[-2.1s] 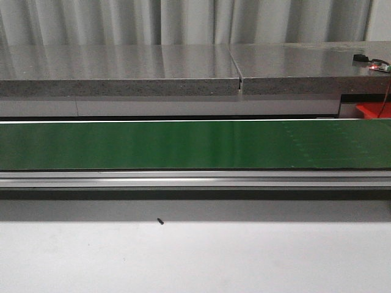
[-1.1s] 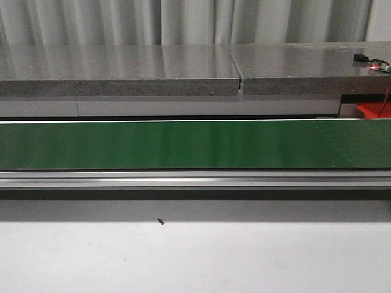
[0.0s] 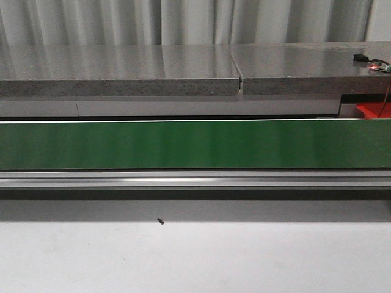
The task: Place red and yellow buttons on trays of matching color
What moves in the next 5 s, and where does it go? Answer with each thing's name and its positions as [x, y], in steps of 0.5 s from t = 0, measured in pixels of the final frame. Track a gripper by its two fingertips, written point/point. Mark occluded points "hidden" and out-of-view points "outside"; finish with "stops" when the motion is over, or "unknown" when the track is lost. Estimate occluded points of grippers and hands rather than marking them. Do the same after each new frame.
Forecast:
red mushroom push button: hidden hidden hidden hidden hidden hidden hidden hidden [9, 124] [21, 124] [38, 123]

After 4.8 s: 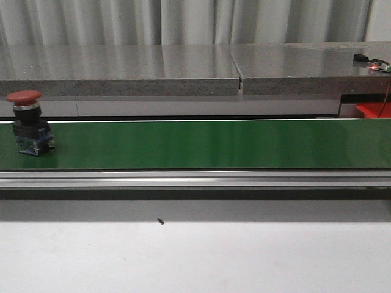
red mushroom push button: [31, 123] [49, 123] [67, 123] [85, 123] [102, 123] [120, 123] [138, 122] [157, 122] [175, 122] [194, 122] [213, 121]

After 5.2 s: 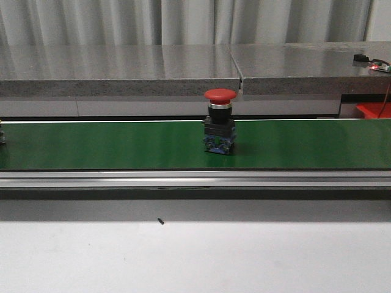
red mushroom push button: [220, 121] [237, 121] [256, 121] [276, 121] [294, 121] [315, 120] [323, 112] hidden hidden hidden hidden
red push button with yellow tab: [1, 131] [5, 123] [16, 120] [32, 120] [48, 119] [65, 119] [83, 119] [101, 118] [118, 118] [135, 118] [152, 118]
robot's right gripper: outside outside outside [374, 64]/outside [298, 91]/[338, 90] [292, 113]/[326, 110] [317, 83]/[338, 83] outside outside outside outside

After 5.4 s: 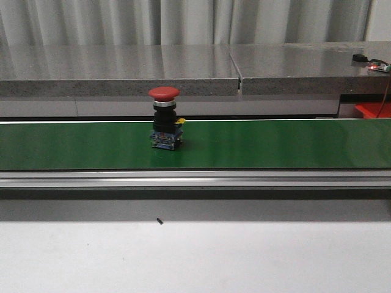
red push button with yellow tab: [166, 118] [185, 118] [203, 118] [224, 118] [243, 117] [260, 117] [271, 116] [300, 59] hidden hidden hidden
robot's right gripper: outside [390, 12]/outside [336, 54]/[377, 59] [264, 83]/[303, 83] [242, 99]/[280, 98] [238, 93]/[274, 92] [257, 98]/[277, 95] [284, 38]/[305, 38] outside outside outside

